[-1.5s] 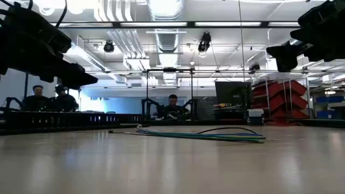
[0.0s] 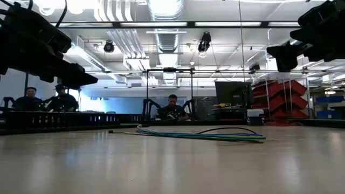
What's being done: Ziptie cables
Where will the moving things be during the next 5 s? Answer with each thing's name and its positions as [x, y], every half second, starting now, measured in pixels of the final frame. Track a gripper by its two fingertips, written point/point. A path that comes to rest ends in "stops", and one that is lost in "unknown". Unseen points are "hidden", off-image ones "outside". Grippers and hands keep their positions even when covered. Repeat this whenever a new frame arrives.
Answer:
left gripper: [98, 80]/[96, 81] [98, 80]/[96, 81] [98, 80]/[96, 81] [98, 80]/[96, 81] [96, 56]/[100, 65] [95, 33]/[103, 49] [93, 9]/[107, 33] [115, 43]/[111, 58] [121, 27]/[115, 43] [119, 24]/[112, 39] [115, 24]/[107, 38]
right gripper: [266, 49]/[267, 51] [266, 49]/[267, 51] [266, 49]/[266, 51] [266, 49]/[266, 51] [271, 33]/[266, 34] [275, 16]/[266, 17] [280, 0]/[266, 0] [240, 24]/[236, 38] [184, 56]/[188, 66] [161, 87]/[161, 92] [147, 118]/[138, 117]

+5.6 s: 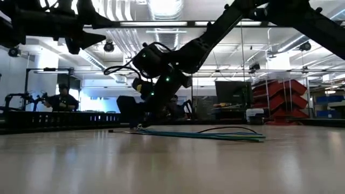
bundle of multicoloured cables: [202, 135] [205, 135] [215, 120] [246, 95] [270, 100] [276, 104] [283, 108] [288, 110] [285, 109] stops
black zip tie: [182, 137] [182, 137] [184, 138] [184, 138] [183, 139] [178, 141] [172, 144] [168, 146] stops
left gripper: [114, 24]/[106, 37] [116, 31]/[108, 41] [118, 38]/[112, 48] [124, 64]/[126, 72] [124, 107]/[121, 109] [119, 116]/[119, 117] [115, 125]/[117, 125] [112, 131]/[117, 130] [115, 126]/[122, 124] [114, 127]/[123, 125] [110, 133]/[120, 131]
right gripper: [144, 128]/[130, 128] [141, 128]/[137, 128] [153, 58]/[151, 58] [192, 13]/[190, 11] [217, 44]/[215, 42] [222, 56]/[220, 54] [227, 68]/[224, 66] [230, 77]/[227, 74] [224, 72]/[222, 69] [222, 70]/[219, 66] [221, 69]/[218, 66]

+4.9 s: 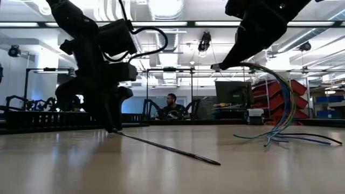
bundle of multicoloured cables: [283, 108] [280, 107] [279, 106] [269, 90] [269, 88] [268, 88] [241, 64] [221, 67] [204, 77] [187, 85] [190, 93]
black zip tie: [166, 148] [170, 148] [186, 127] [195, 129] [185, 132] [182, 133] [178, 133] stops
left gripper: [110, 133]/[120, 130] [112, 133]/[118, 133] [108, 133]/[112, 132] [110, 117]/[113, 115] [111, 113]/[113, 112] [115, 112]/[117, 110] [121, 108]/[124, 106] [125, 108]/[127, 106] [127, 109]/[130, 107] [135, 104]/[138, 102] [148, 97]/[151, 94]
right gripper: [222, 70]/[219, 66] [219, 66]/[216, 63] [218, 65]/[215, 62] [214, 31]/[212, 28] [216, 29]/[214, 25] [213, 33]/[211, 30] [197, 10]/[195, 8] [183, 15]/[181, 12] [169, 26]/[167, 23] [159, 35]/[157, 32] [172, 53]/[169, 50]

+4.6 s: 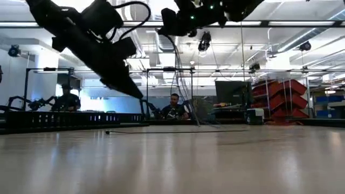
bundle of multicoloured cables: [182, 85] [192, 96] [202, 106] [211, 116] [219, 118] [213, 130] stops
left gripper: [141, 99]/[143, 97] [150, 96]/[153, 93] [159, 93]/[162, 90] [168, 90]/[171, 86] [184, 92]/[186, 88] [182, 86]/[185, 82] [132, 86]/[135, 84] [130, 83]/[133, 80] [133, 85]/[136, 82] [136, 84]/[139, 81] [140, 80]/[143, 76]
right gripper: [160, 34]/[158, 32] [175, 58]/[172, 55] [190, 81]/[187, 78] [204, 105]/[201, 101] [220, 103]/[215, 102] [217, 87]/[204, 92] [187, 108]/[184, 107] [186, 130]/[183, 129] [205, 127]/[203, 127] [236, 120]/[234, 120] [227, 120]/[225, 119]

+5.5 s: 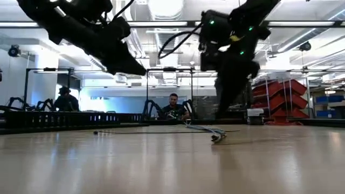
bundle of multicoloured cables: [209, 131] [209, 131] [210, 131] [221, 128] [237, 127] [237, 127] [236, 127] [230, 127] [223, 127] [220, 127] [220, 127]
black zip tie: [167, 133] [168, 132] [171, 132] [183, 130] [197, 128] [197, 128] [196, 128] [194, 128] [192, 128] stops
left gripper: [144, 75]/[147, 72] [153, 87]/[155, 84] [159, 97]/[161, 94] [156, 99]/[158, 96] [156, 99]/[158, 96] [156, 99]/[159, 96] [156, 99]/[159, 96] [156, 99]/[159, 96] [156, 99]/[159, 96] [154, 95]/[157, 92] [138, 90]/[141, 88]
right gripper: [219, 119]/[216, 118] [225, 126]/[222, 125] [231, 131]/[227, 130] [234, 129]/[231, 128] [242, 124]/[239, 124] [254, 123]/[250, 122] [260, 128]/[256, 128] [251, 126]/[247, 125] [241, 123]/[238, 122] [224, 111]/[220, 109] [187, 94]/[183, 91]

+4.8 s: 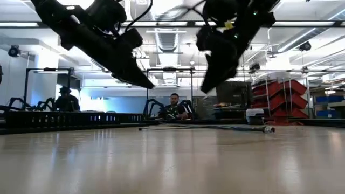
bundle of multicoloured cables: [220, 127] [220, 127] [220, 127] [220, 127] [219, 127] [214, 127] stops
black zip tie: [191, 128] [191, 128] [191, 128] [191, 128] [191, 127] [186, 127] [182, 117] [180, 113] stops
left gripper: [151, 89]/[154, 86] [119, 93]/[121, 90] [116, 94]/[119, 92] [118, 93]/[121, 90] [120, 97]/[123, 95] [125, 102]/[128, 99] [147, 104]/[149, 101] [164, 106]/[165, 103] [169, 101]/[171, 98] stops
right gripper: [205, 93]/[201, 90] [160, 94]/[156, 92] [146, 128]/[142, 127] [146, 130]/[142, 128] [145, 129]/[141, 127] [141, 122]/[139, 119] [149, 100]/[148, 97] [153, 88]/[152, 85] stops

